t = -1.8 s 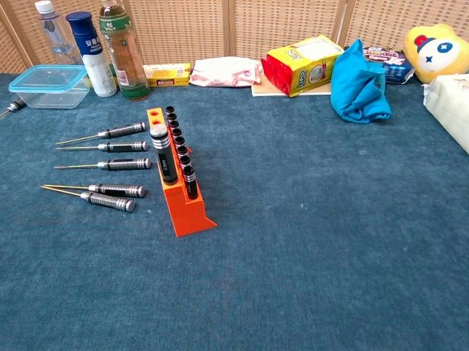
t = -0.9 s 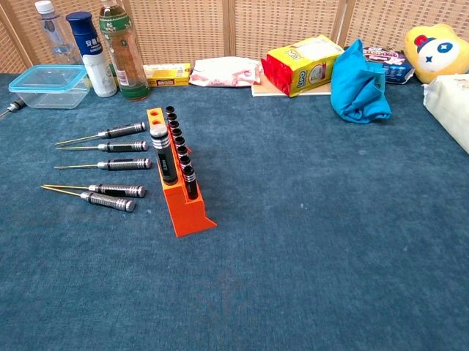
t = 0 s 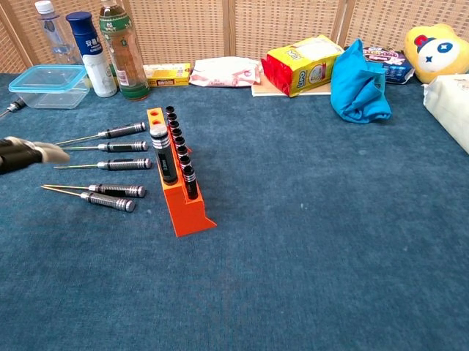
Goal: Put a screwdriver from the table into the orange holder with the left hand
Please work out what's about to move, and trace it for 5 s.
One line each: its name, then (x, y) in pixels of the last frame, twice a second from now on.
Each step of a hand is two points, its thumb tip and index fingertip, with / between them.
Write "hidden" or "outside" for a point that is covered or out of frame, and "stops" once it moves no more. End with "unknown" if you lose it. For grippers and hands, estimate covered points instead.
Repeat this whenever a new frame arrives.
black-handled screwdriver: (92, 198) (92, 198) (92, 198) (92, 198) (92, 198) (92, 198) (92, 198) (91, 199) (90, 200) (89, 201) (82, 201)
left robot hand: (0, 216)/(67, 158) (34, 251)/(96, 189) (44, 232)/(91, 190) (56, 222)/(96, 190) (62, 227)/(111, 186) (66, 235)/(123, 184) (64, 241)/(123, 188) (68, 243)/(128, 188) (75, 244)/(135, 190) (74, 253)/(134, 198) (61, 258)/(122, 203)

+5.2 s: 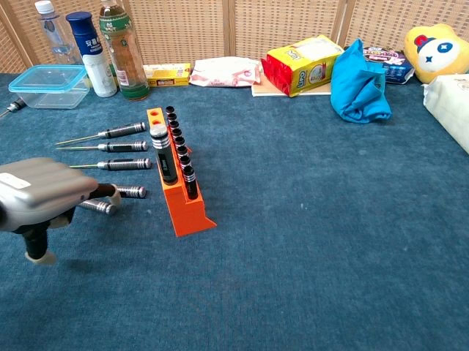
black-handled screwdriver: (77, 200) (66, 199) (66, 199) (66, 199) (66, 199) (66, 199) (66, 199) (67, 199) (73, 200) (74, 195) (55, 171)
black-handled screwdriver: (100, 189) (100, 188) (100, 188) (100, 188) (100, 188) (100, 188) (100, 188) (100, 187) (106, 182) (110, 178) (110, 179)
left robot hand: (54, 260)/(115, 204) (22, 271)/(92, 213) (32, 237)/(99, 179) (39, 230)/(81, 203) (57, 222)/(92, 204) (57, 222)/(92, 204) (63, 224)/(96, 206) (68, 222)/(92, 212) (70, 220)/(89, 217) (68, 216)/(85, 214) (41, 184)/(62, 180)

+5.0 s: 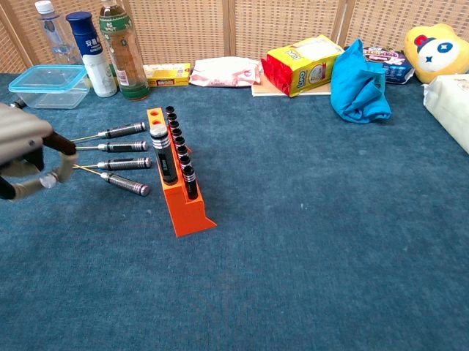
black-handled screwdriver: (55, 171) (47, 151) (37, 117) (59, 89) (73, 61) (95, 69) (94, 72) (100, 82) (106, 90) (115, 97) (126, 104)
left robot hand: (41, 184)/(62, 180) (25, 148)/(43, 144) (9, 111)/(26, 102) (20, 75)/(37, 61) (32, 39)/(47, 20) (57, 48)/(73, 27) (58, 49)/(75, 29) (65, 59)/(83, 40) (75, 68)/(94, 50) (86, 75)/(105, 58) (101, 81)/(119, 65)

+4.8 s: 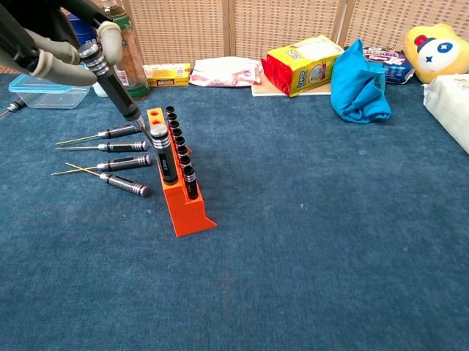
black-handled screwdriver: (122, 101) (133, 110) (139, 118) (147, 131) (154, 140) (160, 143) (161, 144) (166, 148) (164, 151) (164, 154) (164, 156)
left robot hand: (95, 78)/(114, 61) (108, 85)/(126, 69) (117, 93)/(135, 79) (129, 106)/(146, 93) (140, 116)/(157, 103) (149, 119)/(165, 107) (151, 122)/(167, 110) (155, 125)/(174, 114) (149, 123)/(170, 113) (144, 114)/(165, 104) (139, 108)/(161, 98)

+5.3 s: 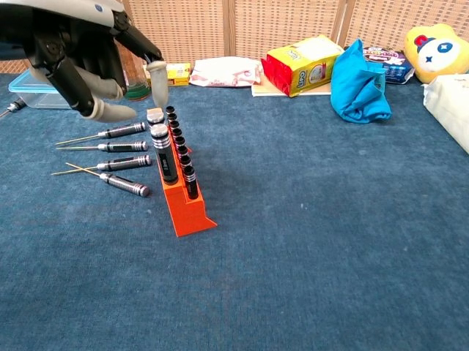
left robot hand: (135, 114)/(160, 105) (131, 121)/(154, 114) (128, 119)/(147, 113) (128, 117)/(150, 111) (130, 112)/(153, 104) (136, 104)/(159, 96) (146, 108)/(168, 100) (148, 108)/(168, 101) (108, 90)/(138, 69) (42, 76)/(88, 32) outside

